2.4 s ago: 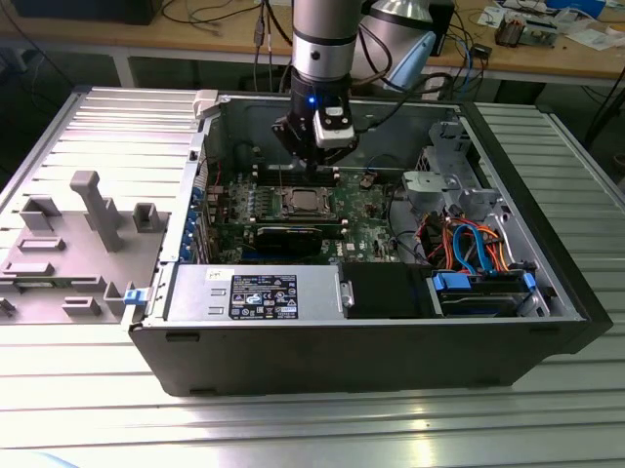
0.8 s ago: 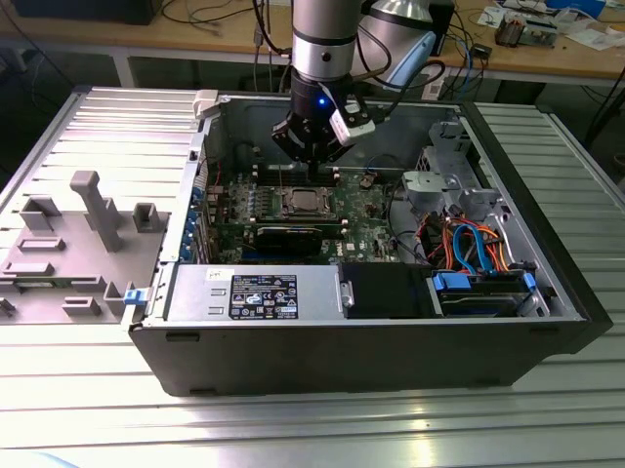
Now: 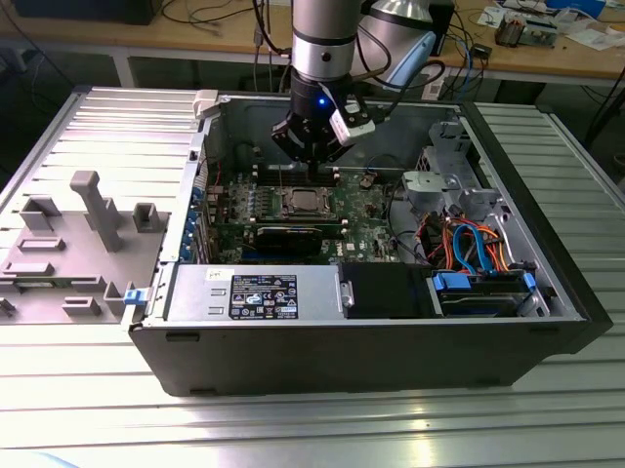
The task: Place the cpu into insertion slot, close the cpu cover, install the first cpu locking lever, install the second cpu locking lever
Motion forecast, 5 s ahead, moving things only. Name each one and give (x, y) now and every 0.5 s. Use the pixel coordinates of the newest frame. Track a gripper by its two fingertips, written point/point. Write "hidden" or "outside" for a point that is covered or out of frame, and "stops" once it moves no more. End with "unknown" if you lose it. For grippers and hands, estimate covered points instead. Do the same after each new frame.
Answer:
gripper: (312, 179)/(311, 179) (307, 179)/(307, 179) (299, 179)/(298, 179) (291, 177)/(290, 177) (285, 176)/(285, 176) (282, 176)/(281, 176) (282, 176)/(281, 176) (282, 176)/(281, 176) (280, 176)/(280, 176) (276, 176)/(276, 176) (274, 174)/(273, 174)

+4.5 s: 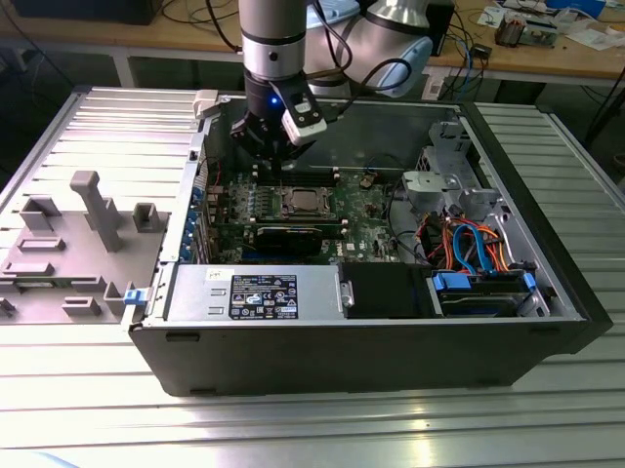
metal cpu locking lever: (280, 176) (280, 176) (280, 176) (280, 176) (280, 176) (281, 176) (283, 176) (296, 179) (301, 179) stops
gripper: (276, 176)/(276, 176) (274, 174)/(273, 174) (273, 171)/(272, 171) (272, 167)/(271, 167) (272, 165)/(271, 165) (274, 163)/(274, 163) (279, 163)/(279, 163) (284, 163)/(284, 163) stops

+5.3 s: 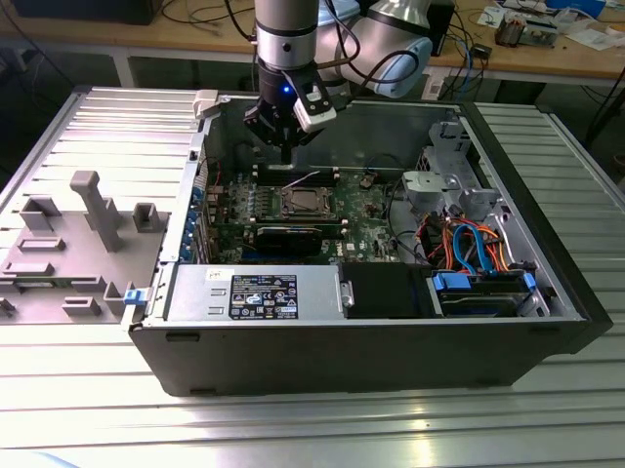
gripper: (286, 161)/(286, 161) (286, 163)/(286, 163) (290, 166)/(289, 166) (292, 168)/(291, 168) (294, 169)/(294, 169) (295, 169)/(295, 169) (295, 169)/(295, 169) (295, 169)/(295, 169) (295, 168)/(295, 168) (300, 173)/(299, 173) (301, 174)/(300, 174)

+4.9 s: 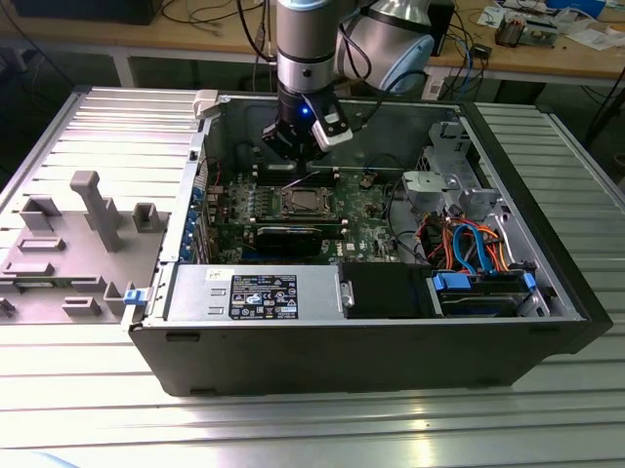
gripper: (300, 174)/(300, 174) (301, 175)/(301, 175) (303, 177)/(303, 177) (307, 177)/(306, 177) (309, 178)/(309, 178) (311, 179)/(311, 179) stops

